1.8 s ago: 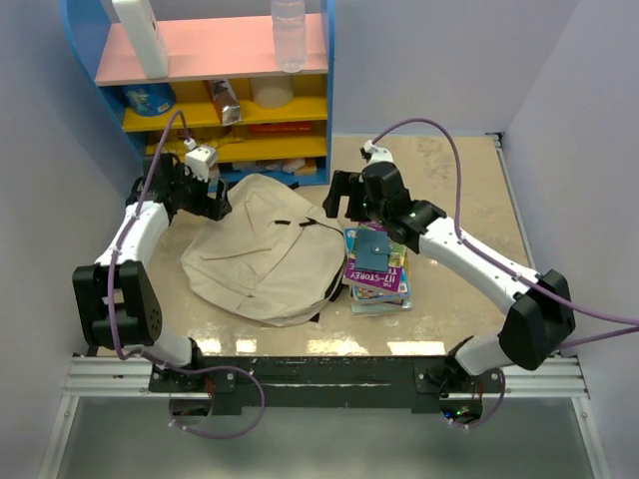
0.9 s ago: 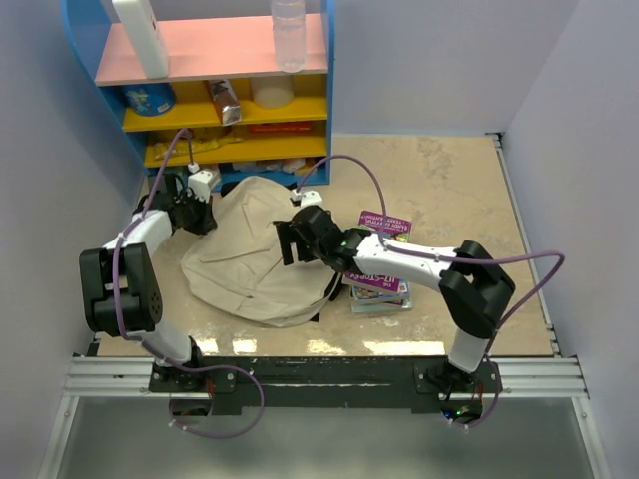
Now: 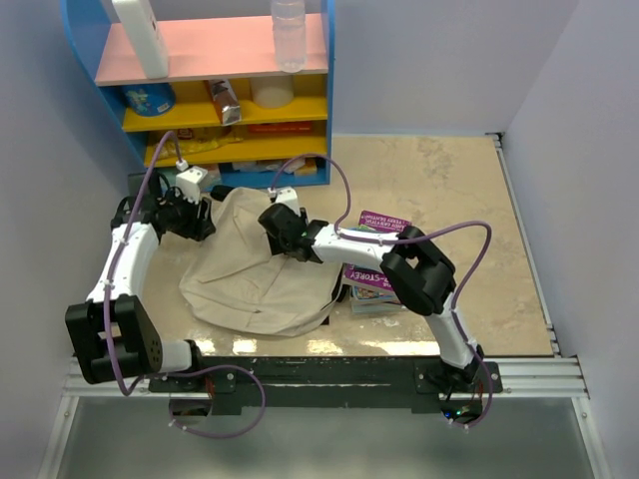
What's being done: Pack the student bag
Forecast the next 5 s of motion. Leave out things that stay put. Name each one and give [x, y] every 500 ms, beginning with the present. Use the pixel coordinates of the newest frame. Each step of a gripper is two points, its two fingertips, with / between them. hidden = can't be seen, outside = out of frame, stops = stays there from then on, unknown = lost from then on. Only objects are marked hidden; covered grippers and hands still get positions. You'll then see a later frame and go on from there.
robot's left gripper: [199, 223]/[214, 229] [239, 232]/[250, 240] [238, 243]/[247, 248] [237, 235]/[249, 243] [275, 225]/[286, 236] [280, 225]/[288, 237] [284, 231]/[286, 237] [281, 242]/[282, 243] [279, 234]/[285, 249] [285, 242]/[286, 244] [285, 239]/[285, 239]
robot's right gripper: [279, 242]/[298, 237] [289, 245]/[303, 242] [300, 248]/[301, 248] stops

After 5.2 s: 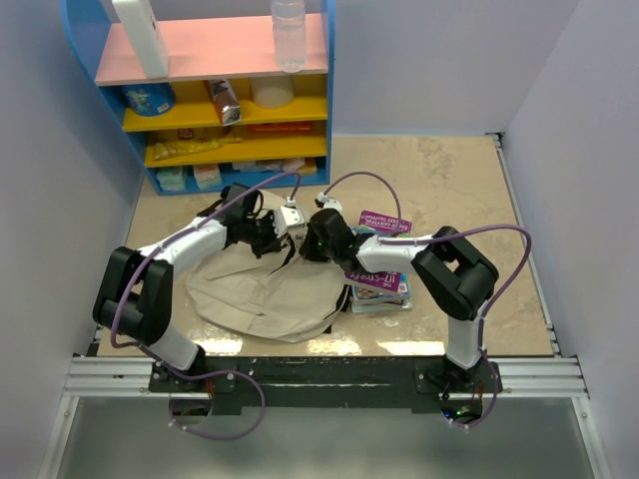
robot's left gripper: [280, 249]/[280, 249] [281, 244]/[281, 244] [280, 248]/[280, 248] [279, 246]/[279, 246] [277, 248]/[277, 248] [276, 251]/[276, 251] [276, 251]/[276, 251] [275, 252]/[275, 252] [261, 262]/[261, 262] [249, 290]/[249, 290] [238, 296]/[239, 303]
robot's right gripper: [303, 250]/[303, 250] [307, 232]/[324, 234] [295, 238]/[308, 240] [288, 236]/[298, 238] [291, 238]/[302, 241] [288, 237]/[300, 240] [289, 228]/[302, 232] [291, 226]/[291, 226] [293, 223]/[293, 223] [296, 221]/[296, 221] [296, 221]/[304, 223]

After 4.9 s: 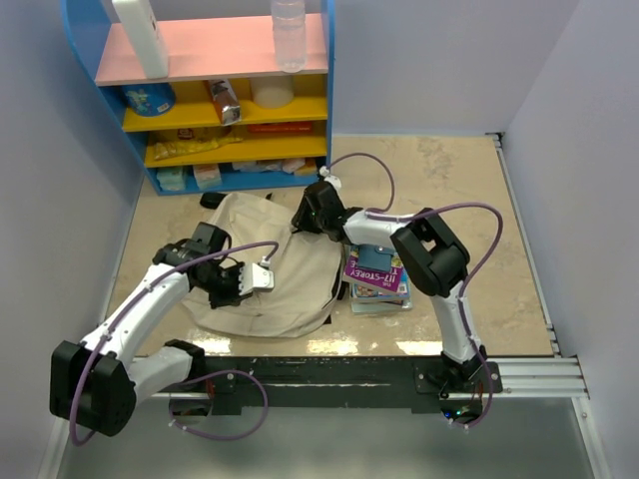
robot's left gripper: [239, 298]/[239, 303] [232, 253]/[238, 264] [235, 253]/[242, 261] [236, 253]/[243, 261] [262, 245]/[270, 255] [264, 241]/[280, 254] [262, 239]/[275, 249] [268, 242]/[268, 242] [267, 236]/[267, 236] stops
robot's right gripper: [294, 220]/[301, 222] [277, 244]/[286, 243] [270, 252]/[274, 251] [283, 262]/[286, 261] [286, 265]/[287, 265] [287, 265]/[288, 265] [288, 265]/[288, 265] [289, 265]/[289, 265] [288, 265]/[296, 263] [310, 235]/[334, 233] [358, 248]/[393, 250]

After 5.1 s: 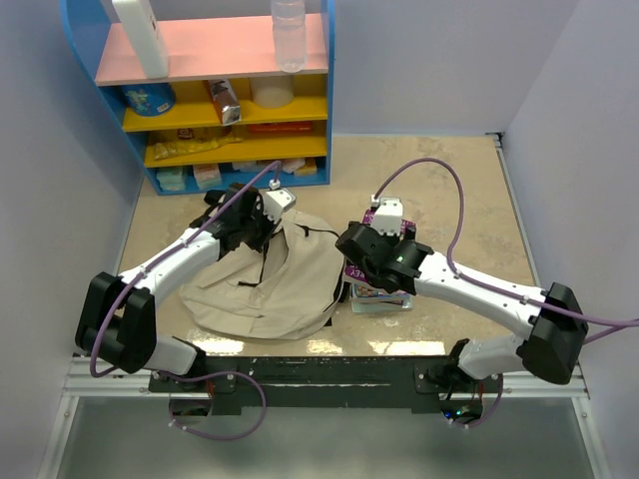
teal wallet: hidden hidden hidden [357, 244] [299, 254] [275, 254] [275, 258] [276, 261] [279, 262] [280, 262] [269, 258]
robot's right gripper: [361, 248]/[396, 251] [374, 248]/[404, 253] [378, 250]/[405, 255] [353, 250]/[377, 249] [295, 272]/[312, 263] [278, 266]/[292, 257] [279, 265]/[291, 258] [268, 266]/[296, 250] [293, 276]/[302, 273] [299, 278]/[302, 277] [277, 261]/[280, 260]

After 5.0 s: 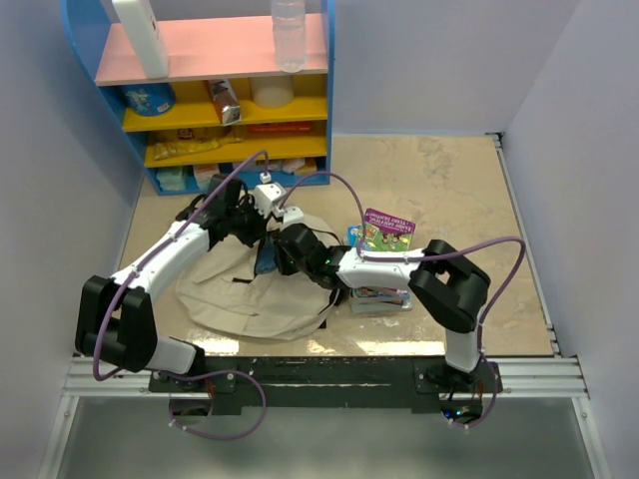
robot's left gripper: [266, 235]/[266, 235] [266, 236]/[266, 236] [267, 237]/[267, 237] [263, 232]/[263, 232] [267, 235]/[267, 235] [264, 231]/[276, 244] [224, 226]/[239, 239] [204, 268]/[214, 277] stops
robot's right gripper: [275, 260]/[278, 259] [281, 267]/[291, 263] [274, 265]/[274, 265] [263, 255]/[263, 255] [264, 244]/[264, 244] [280, 247]/[295, 243] [281, 264]/[293, 256] [233, 277]/[243, 261] [236, 295]/[242, 283] [235, 290]/[242, 277] [233, 281]/[239, 268]

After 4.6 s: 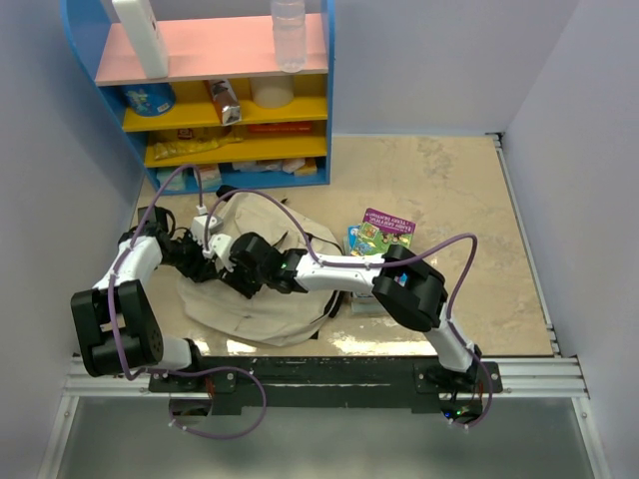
beige backpack: [261, 270] [261, 270] [261, 270] [261, 267] [264, 260] [264, 256] stops
robot's left gripper: [206, 266]/[217, 275] [207, 266]/[217, 275] [207, 265]/[217, 274] [204, 260]/[215, 269] [226, 256]/[234, 268] [236, 255]/[245, 268] [234, 245]/[245, 261] [239, 250]/[245, 261] [246, 257]/[246, 257] [244, 256]/[244, 256] [238, 262]/[238, 262]
robot's right gripper: [236, 287]/[242, 274] [234, 283]/[240, 270] [241, 283]/[242, 280] [243, 273]/[243, 273] [248, 261]/[248, 261] [245, 247]/[245, 247] [243, 232]/[243, 232] [242, 231]/[242, 231] [243, 233]/[243, 233] [248, 229]/[248, 229] [256, 224]/[256, 224]

